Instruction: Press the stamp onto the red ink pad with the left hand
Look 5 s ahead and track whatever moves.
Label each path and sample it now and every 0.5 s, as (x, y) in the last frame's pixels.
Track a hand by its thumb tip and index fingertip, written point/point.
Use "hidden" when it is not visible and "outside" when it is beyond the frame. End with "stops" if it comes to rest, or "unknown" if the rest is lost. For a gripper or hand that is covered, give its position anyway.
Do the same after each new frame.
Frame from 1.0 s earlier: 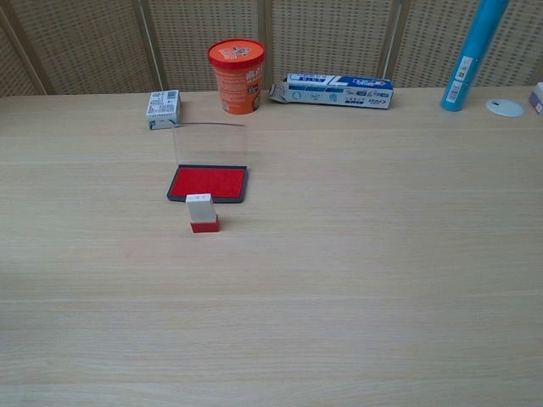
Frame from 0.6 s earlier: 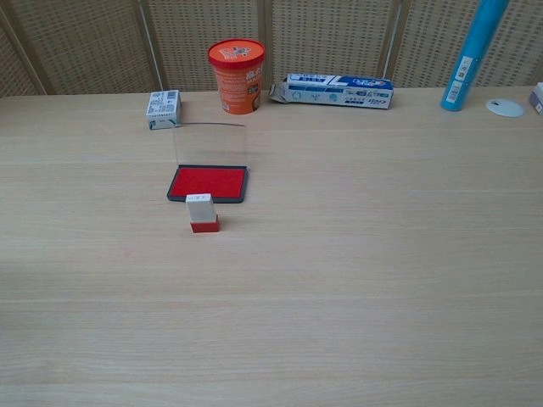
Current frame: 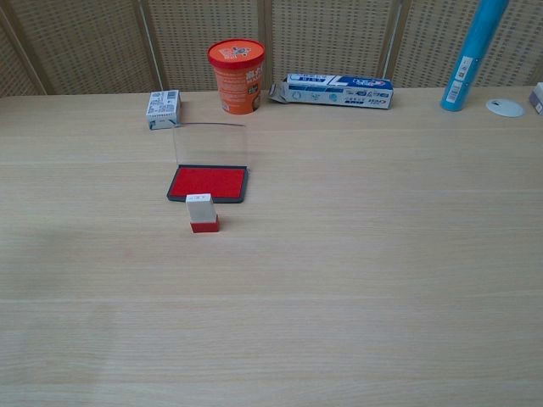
white stamp with red base: (203, 213) (203, 213) (203, 213) (203, 213) (203, 213) (203, 213) (203, 213) (203, 213) (198, 203) (179, 166) (185, 164)
five-fingered robot hand: outside (49, 189)/(65, 161) (119, 189)/(138, 161) (162, 199)/(175, 178) (188, 207)/(199, 190) (195, 211)/(203, 196) (197, 212)/(202, 199) (198, 212)/(202, 199) (196, 202)/(196, 190) (176, 164)/(176, 153) (183, 161)/(182, 152)

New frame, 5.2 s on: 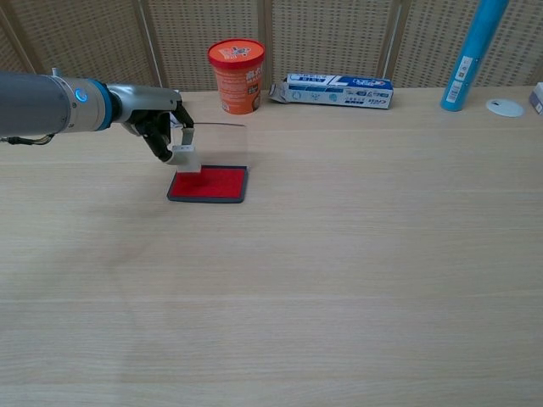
white stamp with red base: (187, 164) (196, 168) (197, 169) (196, 166) (177, 167) (137, 198) (158, 224) (162, 231) stops
five-fingered robot hand: (187, 160)/(185, 152) (195, 166)/(194, 157) (198, 170)/(196, 159) (198, 164)/(196, 153) (175, 164)/(176, 152) (133, 196)/(136, 181) (154, 224)/(156, 207) (161, 235)/(158, 215) (162, 241)/(150, 218) (153, 238)/(139, 217) (141, 243)/(131, 217)

